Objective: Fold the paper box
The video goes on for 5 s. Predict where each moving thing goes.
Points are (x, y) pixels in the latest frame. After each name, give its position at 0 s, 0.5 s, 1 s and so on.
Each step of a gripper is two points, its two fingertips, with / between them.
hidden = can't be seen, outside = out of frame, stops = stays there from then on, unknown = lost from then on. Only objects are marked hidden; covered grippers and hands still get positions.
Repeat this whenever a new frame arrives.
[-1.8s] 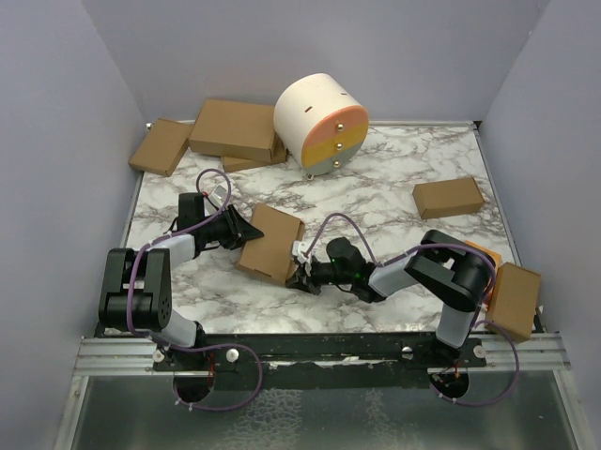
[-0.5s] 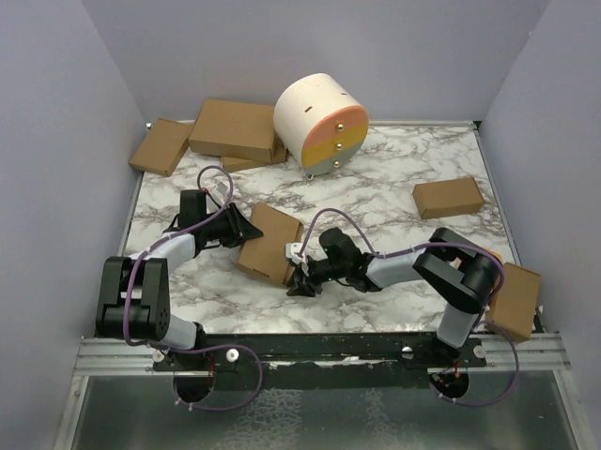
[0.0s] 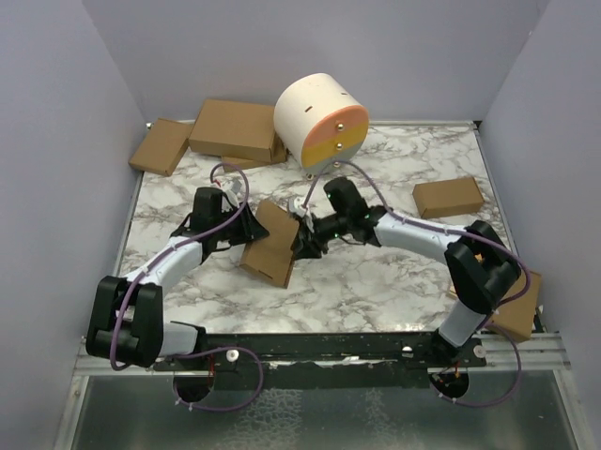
flat brown cardboard box: (270, 243) (278, 239) (290, 247) (285, 247) (279, 245) (266, 232) (258, 227) (270, 236) (279, 238) (285, 237) (292, 233)
robot's left gripper: (260, 235)/(266, 234) (268, 229)/(276, 229) (286, 232)/(295, 235) (283, 237)/(292, 238) (278, 234)/(287, 235) (263, 215)/(271, 213) (252, 210)/(262, 210) (267, 211)/(278, 216) (297, 212)/(326, 223) (234, 234)/(234, 234) (259, 253)/(259, 253)
robot's right gripper: (292, 258)/(291, 249) (325, 188)/(326, 180) (374, 183)/(378, 175) (389, 198)/(394, 190) (390, 201)/(396, 193) (398, 209)/(404, 201) (405, 207)/(412, 198) (408, 205)/(416, 197) (409, 205)/(417, 196) (405, 213)/(413, 200) (404, 216)/(413, 201)

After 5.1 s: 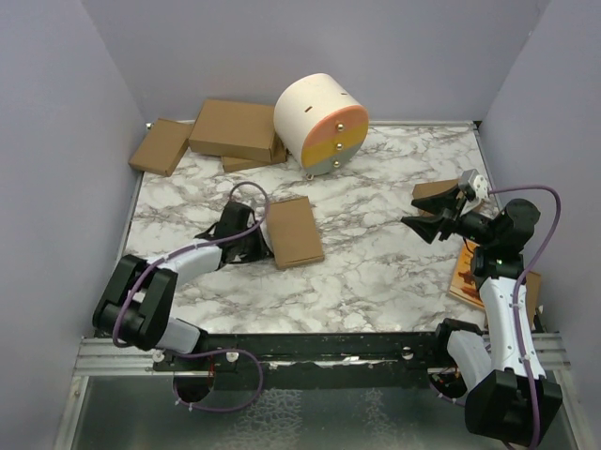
flat brown cardboard box: (294, 233) (309, 221) stops
robot's left gripper: (272, 254)/(273, 254) (301, 233)/(304, 233) (234, 138)/(267, 142) (230, 121)/(266, 129) (231, 128)/(267, 136) (229, 131)/(265, 139) (229, 134)/(265, 143) stops
robot's right gripper: (404, 217)/(413, 201) (408, 206)/(419, 185) (428, 155)/(451, 122) (436, 135)/(463, 113) (438, 134)/(467, 113) (439, 134)/(469, 115) (439, 135)/(469, 116) (440, 135)/(470, 116) (440, 135)/(470, 116) (439, 138)/(468, 119) (436, 140)/(463, 120)

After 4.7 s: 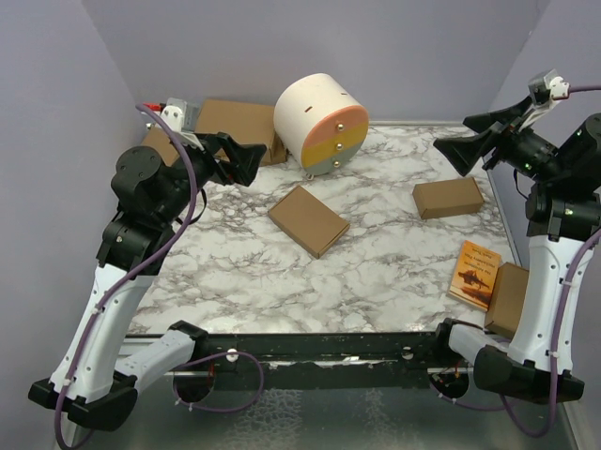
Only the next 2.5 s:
robot's left gripper: (228, 135)/(264, 144) (229, 138)/(264, 147) (232, 144)/(267, 153) (233, 140)/(268, 150) (229, 121)/(266, 132) (230, 122)/(267, 133)
robot's right gripper: (437, 139)/(465, 119) (436, 139)/(463, 120) (435, 141)/(461, 122) (439, 134)/(467, 115) (467, 94)/(509, 82) (471, 95)/(513, 87)

